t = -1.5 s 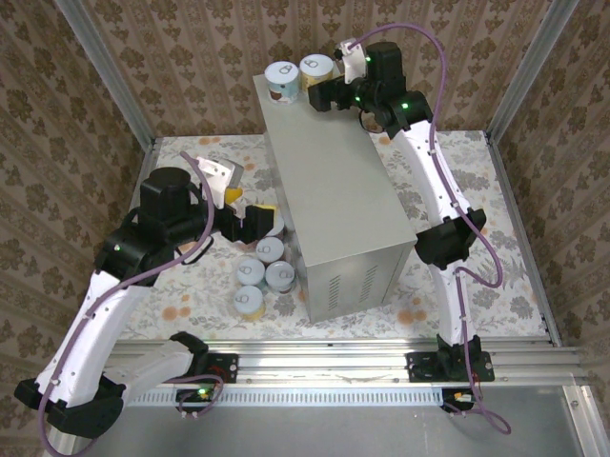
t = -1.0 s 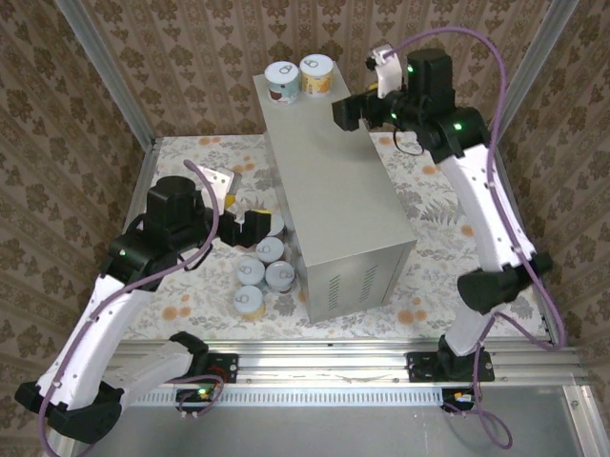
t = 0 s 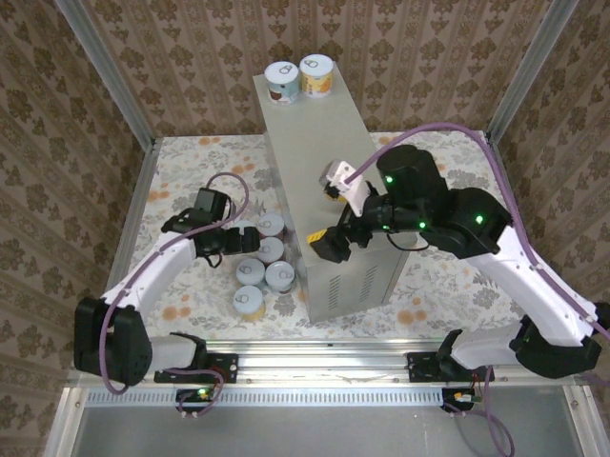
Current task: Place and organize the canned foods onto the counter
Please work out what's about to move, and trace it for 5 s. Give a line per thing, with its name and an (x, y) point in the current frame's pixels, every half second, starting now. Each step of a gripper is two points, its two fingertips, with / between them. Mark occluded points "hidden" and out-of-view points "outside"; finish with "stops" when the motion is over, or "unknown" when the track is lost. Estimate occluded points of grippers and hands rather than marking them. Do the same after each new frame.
pink can: (245, 236) (245, 236) (245, 236) (243, 235) (233, 230) (234, 216) (251, 215) (264, 225) (269, 222) (270, 212) (272, 202)
robot's left gripper: (221, 246)/(253, 242) (224, 246)/(255, 242) (225, 241)/(254, 237) (226, 235)/(252, 232) (217, 234)/(241, 231) (214, 219)/(238, 217) (232, 215)/(251, 221) (252, 228)/(264, 239) (253, 227)/(264, 239) (256, 218)/(267, 230) (262, 199)/(272, 209)
robot's right gripper: (310, 238)/(329, 198) (295, 243)/(312, 202) (288, 241)/(304, 201) (287, 239)/(304, 199) (283, 239)/(300, 199) (285, 244)/(300, 204) (288, 249)/(302, 207) (277, 249)/(290, 206) (264, 251)/(271, 213) (264, 244)/(271, 214) (263, 227)/(276, 202)

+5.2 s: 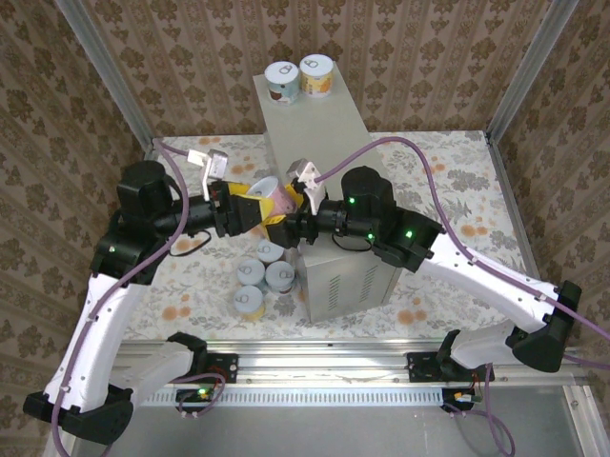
pink can: (273, 198) (280, 178) (287, 158) (296, 144) (300, 143) (301, 142) (301, 141) (297, 135) (292, 122) (292, 114) (293, 111)
robot's left gripper: (262, 194)/(272, 204) (261, 172)/(273, 182) (270, 144)/(289, 155) (285, 134)/(309, 149) (288, 133)/(311, 148) (278, 133)/(312, 154) (277, 147)/(311, 165) (282, 141)/(310, 153) (277, 126)/(304, 137) (278, 117)/(304, 127) (280, 114)/(306, 124)
robot's right gripper: (261, 222)/(276, 198) (265, 221)/(290, 189) (318, 207)/(352, 176) (342, 203)/(379, 176) (349, 200)/(388, 173) (349, 195)/(388, 169) (346, 195)/(385, 168) (346, 195)/(385, 168) (347, 192)/(386, 166) stops

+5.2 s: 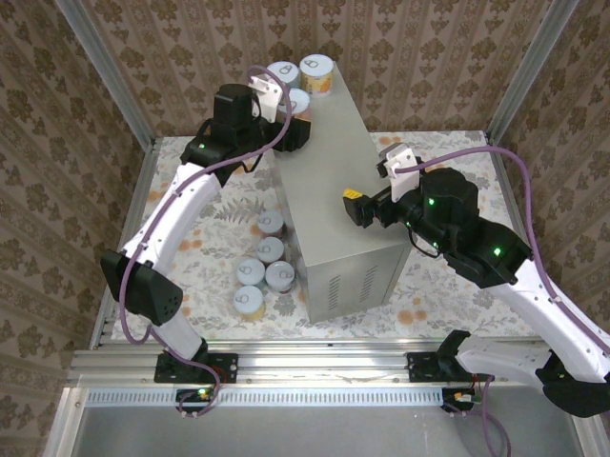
robot's left gripper: (280, 114)/(307, 124) (263, 127)/(297, 141) (222, 188)/(258, 198) (214, 217)/(250, 222) (217, 164)/(255, 169) (224, 138)/(261, 142) (235, 128)/(270, 132) (240, 122)/(274, 127) (241, 120)/(275, 125) stops
robot's right gripper: (350, 189)/(389, 164) (349, 188)/(389, 164) (337, 187)/(374, 159) (316, 193)/(350, 161) (311, 146)/(348, 126) (309, 134)/(346, 118) (310, 135)/(346, 120) (310, 132)/(346, 118) (309, 129)/(346, 115) stops

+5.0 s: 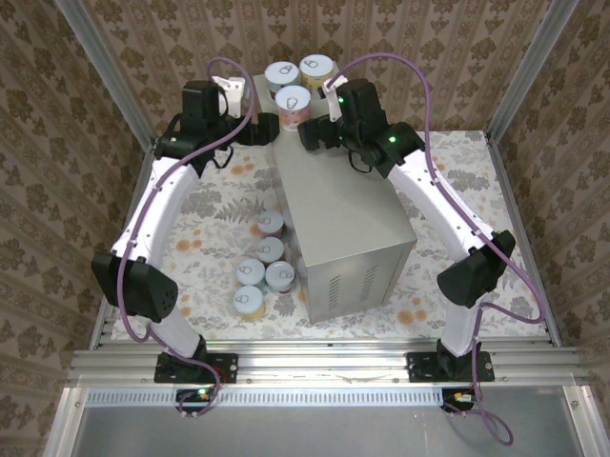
yellow can: (250, 304) (250, 304) (250, 304) (250, 304) (250, 304) (250, 304) (246, 304) (241, 299) (241, 268) (264, 243) (277, 240)
robot's left gripper: (242, 118)/(275, 121) (241, 118)/(274, 122) (220, 164)/(255, 167) (213, 240)/(247, 239) (219, 278)/(254, 274) (226, 296)/(261, 291) (230, 304)/(258, 299) (227, 303)/(253, 298) (223, 261)/(250, 261) (248, 232)/(269, 243) (262, 232)/(277, 247)
robot's right gripper: (308, 127)/(344, 114) (308, 126)/(344, 114) (312, 136)/(348, 121) (299, 213)/(326, 176) (307, 248)/(329, 204) (308, 248)/(331, 205) (300, 252)/(318, 207) (291, 272)/(298, 224) (289, 275)/(294, 227) (292, 272)/(297, 223) (288, 260)/(295, 212)

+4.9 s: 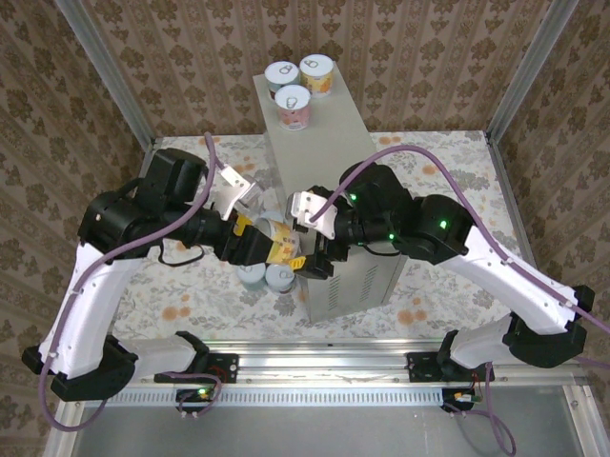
yellow can: (275, 242) (282, 234) (289, 226) (318, 203) (337, 200) (343, 203) (343, 200) (339, 173) (332, 130) (329, 103) (330, 99)
robot's left gripper: (260, 233)/(276, 248) (263, 227)/(277, 244) (277, 214)/(290, 231) (292, 185)/(307, 213) (295, 181)/(312, 208) (286, 178)/(306, 202) (282, 182)/(302, 205) (264, 188)/(290, 210) (252, 192)/(281, 213) stops
robot's right gripper: (291, 260)/(299, 212) (274, 259)/(280, 216) (286, 245)/(294, 212) (313, 221)/(329, 195) (329, 218)/(348, 193) (329, 223)/(349, 196) (332, 224)/(355, 196) (326, 187)/(347, 168) (319, 130)/(342, 117) (321, 113)/(345, 101) (321, 113)/(348, 100)

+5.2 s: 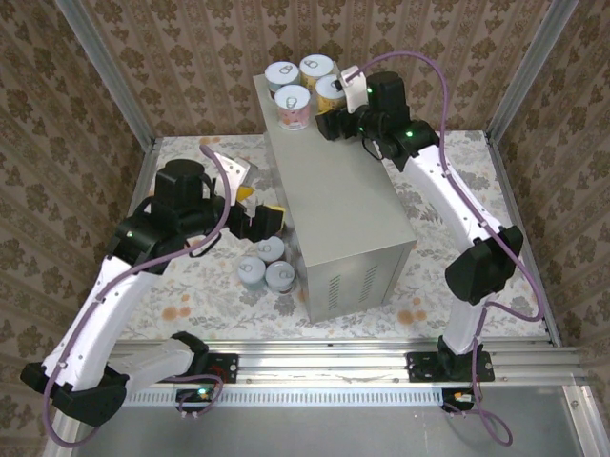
robot's left gripper: (253, 191)/(283, 211) (253, 191)/(283, 211) (253, 191)/(283, 211) (253, 191)/(283, 211) (254, 190)/(283, 210) (249, 187)/(280, 205) (231, 193)/(266, 205) (222, 238)/(257, 237) (225, 269)/(259, 265) (233, 269)/(265, 263) (231, 275)/(263, 268)
robot's right gripper: (322, 115)/(351, 100) (325, 116)/(349, 102) (323, 117)/(345, 103) (321, 117)/(343, 103) (320, 118)/(344, 102) (328, 127)/(360, 108) (376, 151)/(416, 128) (334, 227)/(353, 183) (303, 261)/(311, 212) (301, 267)/(308, 217) (304, 267)/(311, 218)

